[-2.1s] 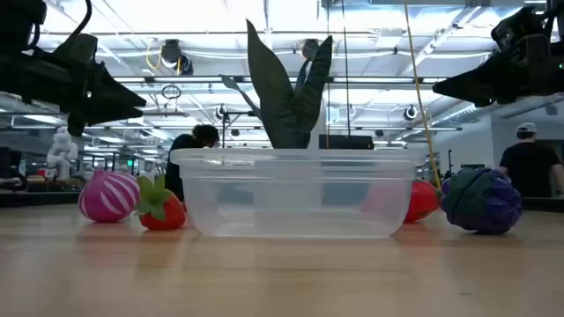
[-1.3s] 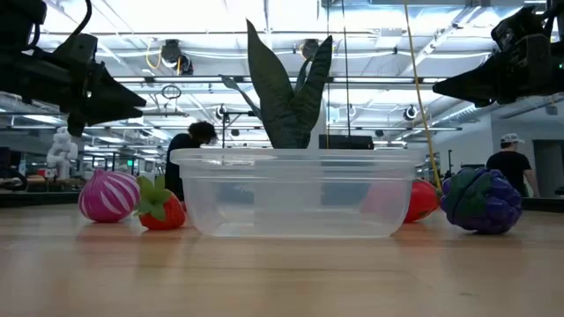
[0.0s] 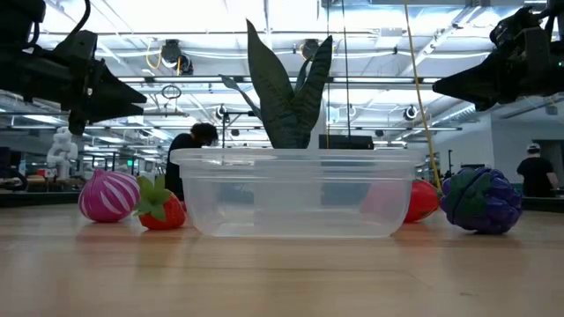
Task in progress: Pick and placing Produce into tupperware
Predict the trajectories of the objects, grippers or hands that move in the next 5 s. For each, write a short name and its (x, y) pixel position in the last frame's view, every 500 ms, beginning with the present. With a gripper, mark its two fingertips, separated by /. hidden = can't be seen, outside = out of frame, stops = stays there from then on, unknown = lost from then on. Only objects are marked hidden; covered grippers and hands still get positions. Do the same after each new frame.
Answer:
robot's left gripper: (144, 109)/(147, 99) (146, 71)/(147, 62) outside outside (115, 25)/(117, 23) stops
robot's right gripper: (435, 87)/(434, 89) (445, 23)/(442, 28) outside outside (418, 37)/(417, 43) (417, 82)/(416, 90) (425, 108)/(422, 121) (413, 105)/(411, 125) (416, 134)/(413, 154) (404, 131)/(397, 152) (416, 162)/(406, 179)

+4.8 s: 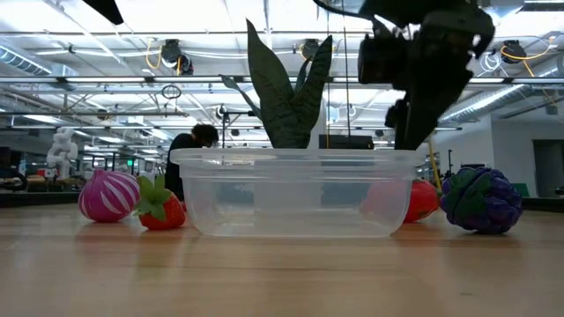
red toy dragon fruit: (400, 201) (391, 198) stops
robot's right gripper: (407, 144)/(398, 162) (410, 168)/(398, 184) (401, 162)/(390, 179) (396, 158)/(386, 176) (394, 157)/(385, 175) (394, 158)/(381, 174) (391, 152)/(376, 167) (386, 128)/(371, 142) (398, 147)/(379, 158) (401, 142)/(382, 154) (398, 172)/(376, 180)

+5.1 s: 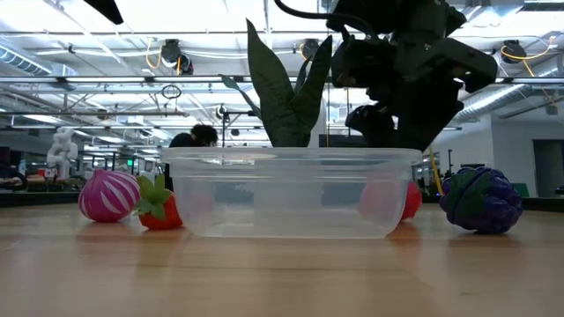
red toy dragon fruit: (390, 200) (392, 200) (392, 200) (392, 200) (392, 200) (393, 201) (397, 194) (406, 177) (424, 157) (417, 112) (347, 40)
robot's right gripper: (397, 172)/(374, 180) (407, 174)/(385, 183) (407, 171)/(386, 182) (397, 173)/(379, 181) (409, 204)/(390, 208) (407, 204)/(390, 208) (419, 207)/(401, 209) (413, 176)/(398, 181) (440, 165)/(423, 172) (432, 111)/(415, 128) (353, 28)/(341, 61)

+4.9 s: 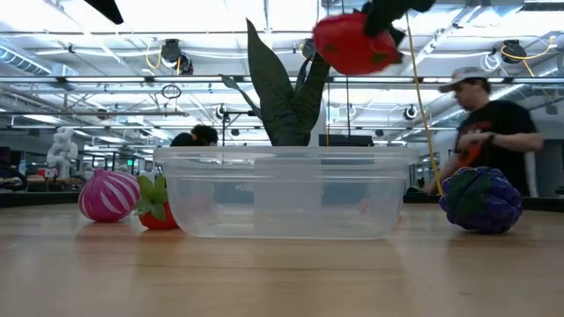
red toy dragon fruit: (355, 44) (316, 25) (302, 71) (290, 102) (293, 114) (306, 138) (318, 158) (321, 167) (322, 171) (324, 176) (325, 180)
robot's right gripper: (362, 37)/(350, 69) (320, 18)/(310, 55) (309, 93)/(301, 113) (300, 101)/(294, 120) (303, 124)/(295, 141) (323, 147)/(314, 160) (330, 174)/(320, 182) (334, 177)/(322, 185) (335, 176)/(324, 185) (342, 181)/(329, 192) (340, 182)/(328, 192)

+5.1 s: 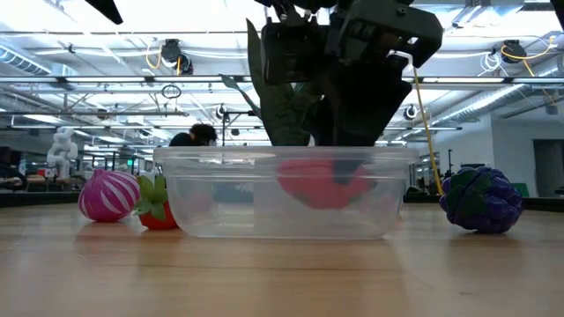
red toy dragon fruit: (324, 180) (316, 176) (321, 184) (325, 192) (325, 194) (322, 194) stops
robot's right gripper: (338, 182)/(326, 192) (329, 179)/(319, 190) (328, 178)/(317, 190) (326, 159)/(314, 175) (358, 87)/(348, 115) (451, 99)/(430, 120) (516, 168)/(471, 170) (508, 158)/(455, 163) (519, 156)/(458, 162) (507, 156)/(447, 161) (523, 182)/(460, 185)

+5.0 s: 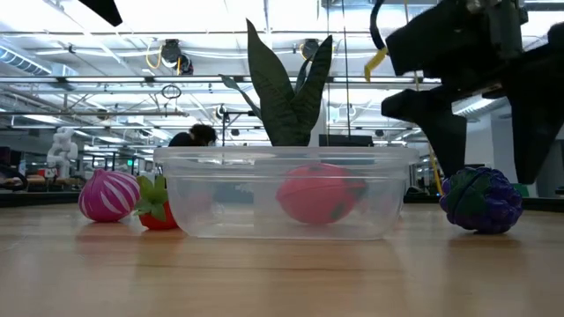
purple toy grapes: (481, 201) (481, 201) (485, 201) (486, 201) (480, 200) (445, 135) (403, 53) (326, 2) (264, 37) (247, 121) (251, 138)
robot's left gripper: (116, 25)/(119, 24) (116, 25)/(119, 24) (116, 25)/(119, 24) (116, 25)/(119, 24) (116, 25)/(119, 24) (116, 25)/(119, 24) (116, 25)/(119, 24) (118, 26)/(121, 25) (123, 30)/(126, 30) stops
robot's right gripper: (523, 182)/(460, 185) (509, 183)/(446, 186) (519, 203)/(455, 204) (522, 207)/(457, 207) (508, 206)/(453, 207) (494, 165)/(443, 173) (424, 36)/(385, 69) outside/(303, 18) (261, 22)/(245, 49) (251, 114)/(237, 126) (257, 140)/(243, 147)

